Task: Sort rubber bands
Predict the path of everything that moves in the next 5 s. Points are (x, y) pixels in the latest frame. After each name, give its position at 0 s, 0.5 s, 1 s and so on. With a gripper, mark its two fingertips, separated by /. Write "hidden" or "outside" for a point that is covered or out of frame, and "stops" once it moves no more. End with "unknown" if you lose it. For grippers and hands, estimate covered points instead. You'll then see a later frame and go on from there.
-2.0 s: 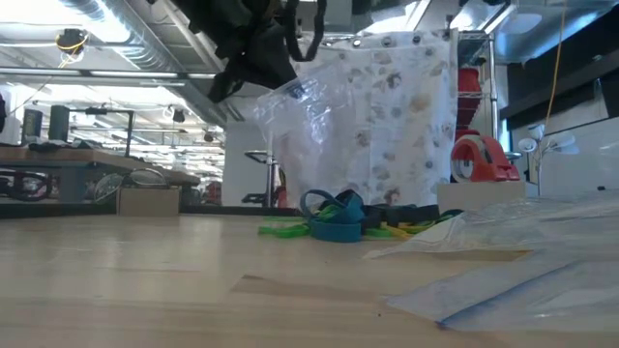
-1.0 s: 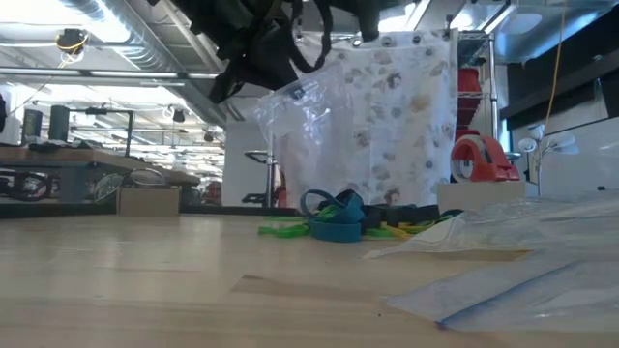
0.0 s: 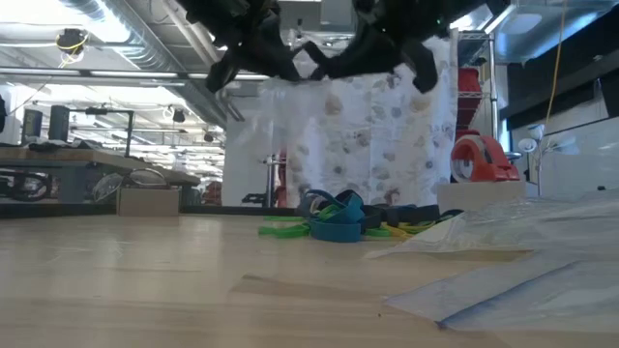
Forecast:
clear zip bag: (284, 133) (299, 131) (292, 130) (299, 123) (297, 127) (257, 147) (193, 179) (160, 201) stops
black rubber band: (311, 64) (313, 90) (422, 177) (443, 213) stops
robot's left gripper: (298, 80)/(298, 80) (299, 81)/(299, 81) (275, 99)/(275, 99) (282, 84)/(282, 83) (287, 81)/(287, 81) (281, 87)/(282, 87) (222, 143)/(222, 143) (211, 177)/(211, 177) (219, 145)/(229, 137) (214, 118)/(216, 114) (199, 149)/(198, 153)
robot's right gripper: (329, 78)/(329, 78) (317, 56)/(317, 56) (389, 161)/(389, 162) (369, 30)/(351, 46) (297, 84)/(290, 73) (310, 149)/(309, 148) (239, 203)/(239, 203) (228, 227)/(228, 227) stops

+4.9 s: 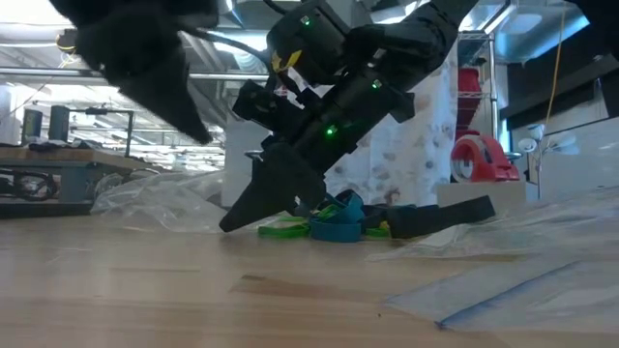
clear zip bag: (162, 201) (162, 201) (168, 201) (153, 193) (156, 187) (169, 186) (199, 187) (215, 187) (226, 185) (230, 184) (231, 184)
black rubber band: (441, 217) (441, 217) (441, 217) (441, 217) (441, 217) (441, 217) (441, 217) (438, 220) (419, 221) (406, 211) (402, 196)
clear zip bag: (520, 231) (520, 231) (520, 231) (520, 231) (520, 231) (520, 231) (520, 231) (520, 230) (510, 209) (504, 205) (504, 222)
robot's left gripper: (207, 140)/(207, 142) (207, 173)/(206, 185) (215, 184)/(217, 188) (182, 175)/(182, 176) (227, 153)/(227, 153) (217, 159)/(217, 159) (216, 158)/(216, 158) (217, 158)/(217, 158) (226, 155)/(226, 155) stops
robot's right gripper: (226, 226)/(226, 226) (227, 229)/(227, 229) (227, 227)/(227, 227) (226, 223)/(226, 223) (219, 226)/(219, 226) (229, 214)/(232, 213) (405, 155)/(386, 159) (478, 212)/(442, 202) (414, 222)/(395, 209) (398, 243)/(379, 234) (399, 215)/(398, 214)

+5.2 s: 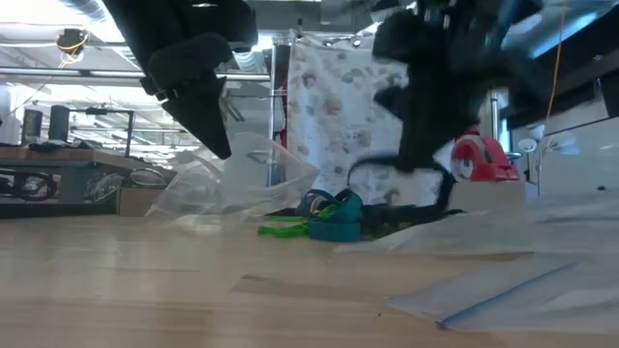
clear zip bag: (231, 184) (251, 172) (272, 160) (292, 148) (275, 136) (259, 124) (245, 130) (233, 139) (221, 149) (227, 151) (249, 146)
black rubber band: (400, 189) (382, 144) (364, 99) (346, 53) (331, 87) (316, 121) (302, 130) (288, 133) (275, 135) (305, 148) (327, 140)
robot's left gripper: (228, 154)/(228, 154) (240, 150)/(240, 150) (274, 132)/(274, 132) (295, 95)/(295, 95) (301, 85)/(301, 85) (308, 83)/(308, 83) (315, 82)/(315, 82) (302, 93)/(302, 93) (274, 104)/(274, 104) (272, 102)/(272, 102) (288, 93)/(288, 93)
robot's right gripper: (402, 170)/(401, 170) (353, 30)/(353, 30) outside outside (329, 23)/(329, 23) (337, 128)/(337, 128) (299, 124)/(299, 124) (270, 93)/(277, 109) (304, 77)/(303, 92) (348, 73)/(340, 84) (401, 163)/(378, 158)

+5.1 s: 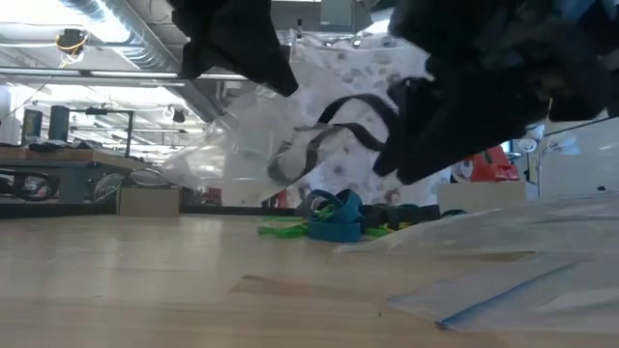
clear zip bag: (253, 145) (273, 151) (252, 150) (288, 143) (300, 135) (267, 146) (232, 159) (214, 165) (218, 166) (218, 170) (215, 171)
black rubber band: (331, 137) (304, 130) (289, 137) (309, 137) (317, 145) (279, 162) (239, 182) (214, 194) (213, 196) stops
robot's left gripper: (292, 91)/(292, 91) (292, 92)/(292, 92) (290, 88)/(290, 88) (294, 69)/(294, 69) (295, 57)/(295, 57) (249, 77)/(249, 77) (220, 118)/(220, 118) (217, 125)/(219, 125) (238, 122)/(242, 121) (248, 126)/(246, 132) (243, 146)/(243, 147)
robot's right gripper: (397, 180)/(377, 175) (325, 98)/(324, 104) (326, 114)/(324, 116) (362, 88)/(350, 86) (362, 64)/(341, 63) (295, 102)/(294, 101) (248, 174)/(248, 174) (240, 166)/(240, 166) stops

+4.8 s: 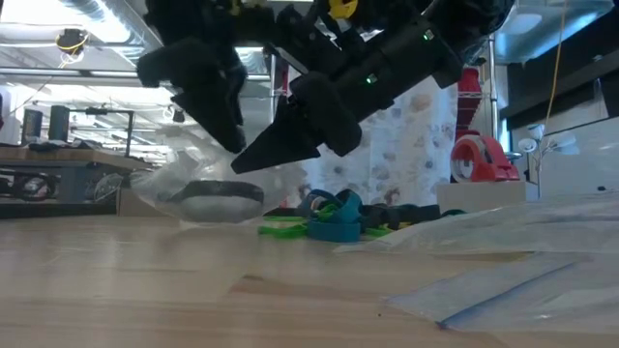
clear zip bag: (219, 172) (210, 170) (209, 170) (240, 170) (234, 168) (235, 168) (236, 168) (238, 167) (244, 162) (249, 157) (253, 153)
black rubber band: (215, 201) (208, 197) (209, 195) (241, 189) (229, 192) (231, 192) (233, 192) (236, 192) (243, 188) (250, 185) (256, 182)
black rubber band: (404, 215) (404, 215) (404, 215) (404, 215) (404, 215) (408, 205) (413, 196) (415, 181) (410, 145) (406, 108) (402, 95)
yellow rubber band: (406, 230) (406, 230) (406, 230) (406, 230) (406, 230) (406, 230) (406, 230) (405, 228) (397, 220) (390, 211) (384, 207)
robot's left gripper: (243, 147)/(239, 151) (236, 139)/(236, 139) (232, 136)/(232, 136) (247, 131)/(247, 131) (240, 135)/(240, 135) (241, 135)/(241, 135) (241, 135)/(241, 135) (244, 134)/(244, 134) (253, 118)/(253, 118) (262, 112)/(262, 112) (261, 111)/(261, 111)
robot's right gripper: (237, 167)/(237, 167) (237, 168)/(237, 168) (249, 164)/(253, 162) (359, 133)/(351, 131) (408, 181)/(400, 178) (429, 215)/(421, 210) (426, 216)/(425, 216) (433, 130)/(433, 130) (383, 2)/(383, 3) (370, 36)/(370, 36) (398, 92)/(398, 91)

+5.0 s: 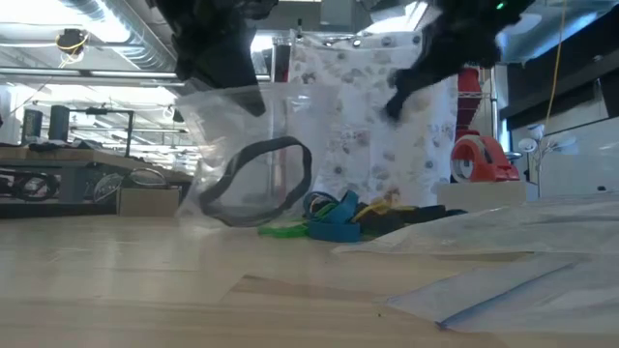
clear zip bag: (253, 153) (261, 150) (280, 139) (282, 138) (294, 127) (306, 118) (299, 123) (300, 118) (274, 105) (267, 115) (270, 146)
black rubber band: (256, 182) (263, 179) (279, 166) (279, 166) (294, 156) (309, 149) (303, 155) (303, 146) (268, 122) (266, 138) (268, 178)
black rubber band: (402, 95) (356, 6) (340, 29) (324, 23) (330, 14) (336, 28) (336, 57) (340, 69) (331, 102) (319, 122) (297, 164)
robot's left gripper: (261, 111)/(261, 111) (270, 108)/(270, 108) (286, 94)/(286, 94) (287, 92)/(287, 92) (296, 82)/(296, 82) (317, 68)/(317, 68) (311, 80)/(311, 80) (326, 70)/(326, 70) (335, 62)/(335, 62) (317, 84)/(317, 84) (291, 105)/(291, 105)
robot's right gripper: (398, 92)/(398, 91) outside outside outside outside outside (334, 14)/(334, 14) (327, 58)/(327, 58) (325, 122)/(325, 122) (312, 112)/(314, 116) (346, 97)/(344, 103)

